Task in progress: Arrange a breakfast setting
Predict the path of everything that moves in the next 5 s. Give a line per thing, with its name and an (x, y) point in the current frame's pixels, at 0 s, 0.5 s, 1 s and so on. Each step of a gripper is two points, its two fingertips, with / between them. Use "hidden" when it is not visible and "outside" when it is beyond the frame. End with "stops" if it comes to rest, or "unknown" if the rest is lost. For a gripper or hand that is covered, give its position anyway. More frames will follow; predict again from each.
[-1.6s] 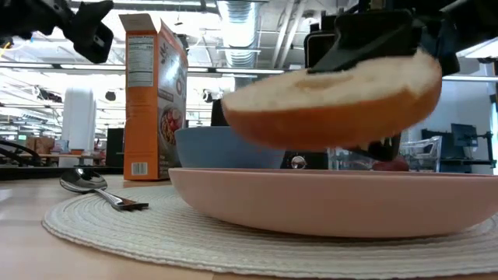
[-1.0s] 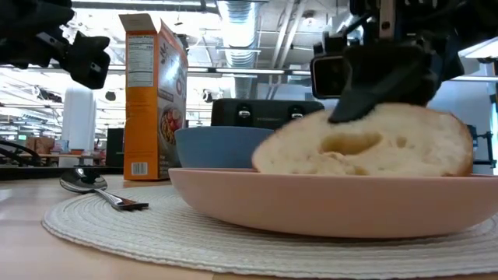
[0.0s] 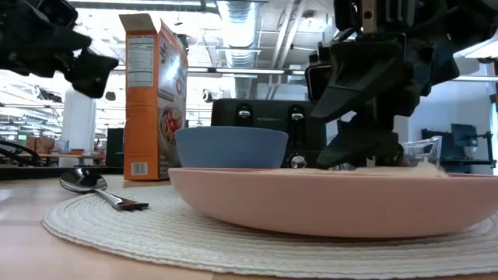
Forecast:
robot's left gripper: (116, 65)/(92, 47) (93, 45)/(51, 24) (89, 46)/(46, 23) (102, 97)/(76, 78) (103, 107)/(79, 90) stops
robot's right gripper: (314, 120)/(321, 164) (261, 57)/(268, 104) (222, 5)/(227, 51) outside/(217, 28) (260, 23)/(264, 47) (302, 60)/(311, 75) (337, 93)/(348, 100) (354, 110)/(368, 115) (358, 136)/(385, 141) (370, 146)/(400, 146) (368, 155)/(402, 156)

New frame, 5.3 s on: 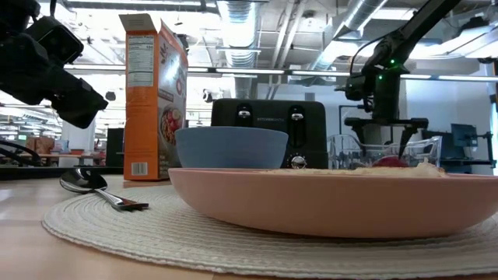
red apple: (391, 169) (391, 169) (392, 169) (398, 167) (397, 164) (388, 163) (381, 156) (374, 129) (359, 92) (333, 61) (321, 62)
robot's right gripper: (364, 154)/(398, 158) (371, 154)/(403, 157) (381, 154)/(412, 156) (381, 163)/(410, 168) (385, 167)/(413, 172) (380, 168)/(401, 173) (372, 164)/(391, 170) (366, 132)/(385, 141) (343, 87)/(361, 102) (314, 56)/(331, 79) (295, 51)/(318, 82)

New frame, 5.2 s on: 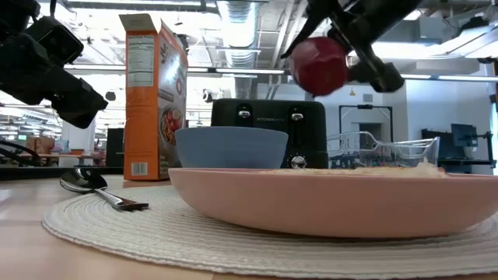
red apple: (319, 66) (328, 104) (330, 123) (333, 143) (333, 158) (328, 159) (322, 159) stops
robot's right gripper: (286, 57)/(312, 92) (283, 92)/(317, 132) (289, 132)/(328, 169) (289, 132)/(329, 169) (285, 126)/(333, 174) (289, 97)/(335, 148) (310, 4)/(328, 56) outside/(357, 12) outside/(383, 12) (390, 20)/(382, 52) (394, 51)/(386, 73)

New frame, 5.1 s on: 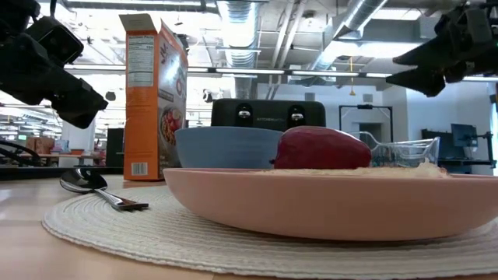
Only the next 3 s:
robot's right gripper: (394, 58)/(386, 78) (396, 77)/(389, 95) (391, 85)/(385, 101) stops

